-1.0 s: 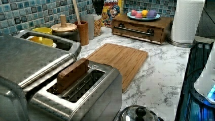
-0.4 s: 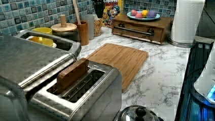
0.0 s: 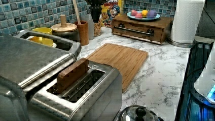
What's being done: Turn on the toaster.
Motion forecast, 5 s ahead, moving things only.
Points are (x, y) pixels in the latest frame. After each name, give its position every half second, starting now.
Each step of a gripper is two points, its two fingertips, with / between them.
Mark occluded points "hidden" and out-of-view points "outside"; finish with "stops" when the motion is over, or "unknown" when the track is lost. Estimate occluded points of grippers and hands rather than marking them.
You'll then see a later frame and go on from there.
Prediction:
brown wooden toast slice: (73, 76) (73, 76) (73, 76) (73, 76) (73, 76) (73, 76) (73, 77) (72, 80) (72, 85) stops
black robot gripper: (97, 23)/(95, 22) (95, 28)/(93, 28) (96, 36)/(94, 36) (101, 48)/(98, 47) (109, 55)/(107, 55) (114, 63)/(112, 62) (114, 66)/(112, 65) (110, 70)/(108, 69) (108, 79)/(106, 78) (107, 80)/(105, 79) (107, 81)/(105, 80)

